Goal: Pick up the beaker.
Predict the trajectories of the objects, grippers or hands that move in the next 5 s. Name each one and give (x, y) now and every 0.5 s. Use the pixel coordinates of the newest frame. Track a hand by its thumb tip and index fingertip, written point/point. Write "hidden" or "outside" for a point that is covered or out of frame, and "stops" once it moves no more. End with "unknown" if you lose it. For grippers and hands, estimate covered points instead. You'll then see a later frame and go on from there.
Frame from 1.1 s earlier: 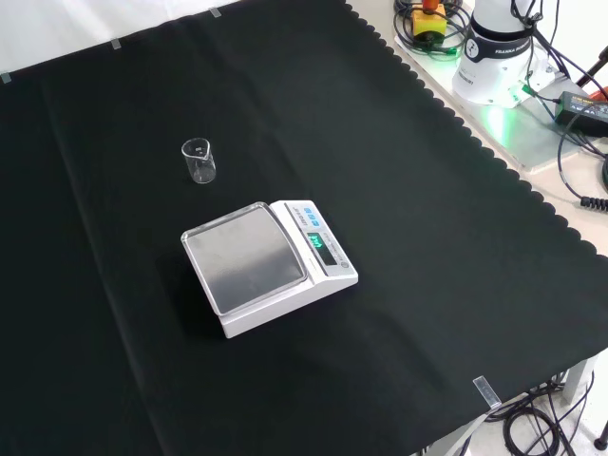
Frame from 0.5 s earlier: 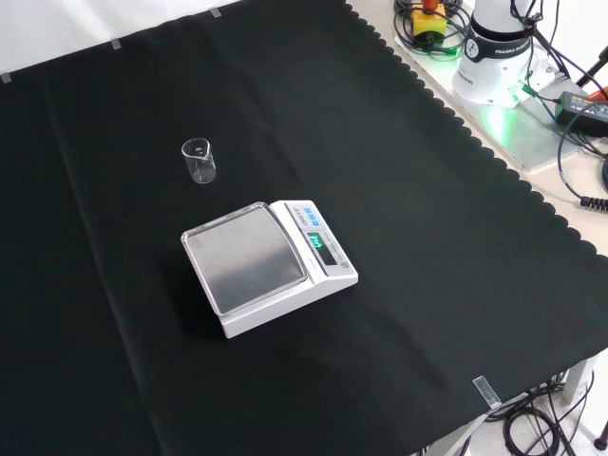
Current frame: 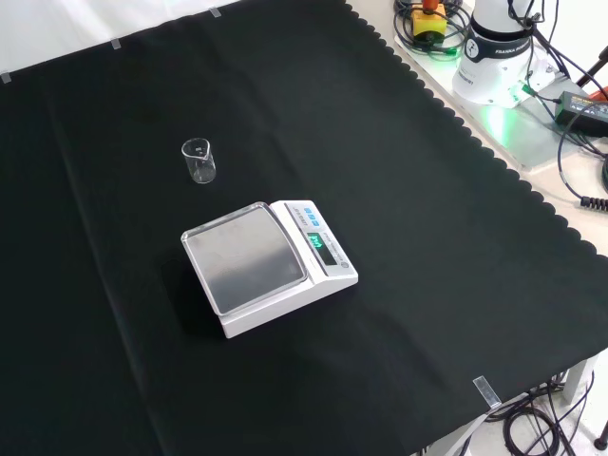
five-fingered robot hand: outside outside (245, 68)/(160, 33) (227, 108)/(147, 80) (213, 139)/(136, 114) (204, 161)/(131, 138) (213, 170)/(142, 155) (237, 168)/(167, 157) (225, 168)/(167, 159) (218, 171)/(174, 163) (215, 170)/(174, 161)

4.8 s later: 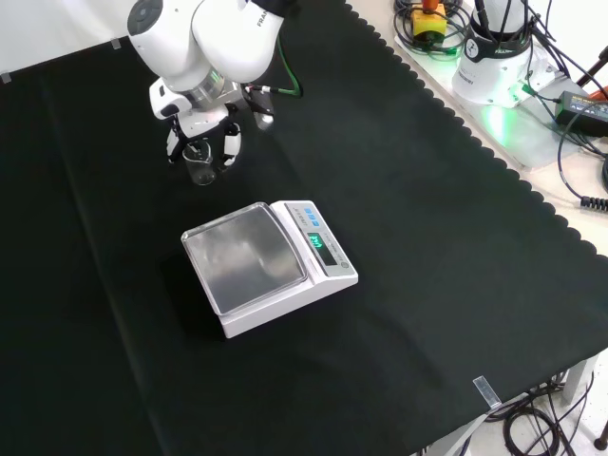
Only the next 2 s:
clear glass beaker: (199, 163) (199, 158) (196, 149) (201, 142) (206, 135)
five-fingered robot hand: (216, 172)/(175, 163) (215, 166)/(174, 157) (214, 157)/(170, 148) (221, 150)/(174, 141) (228, 142)/(178, 134)

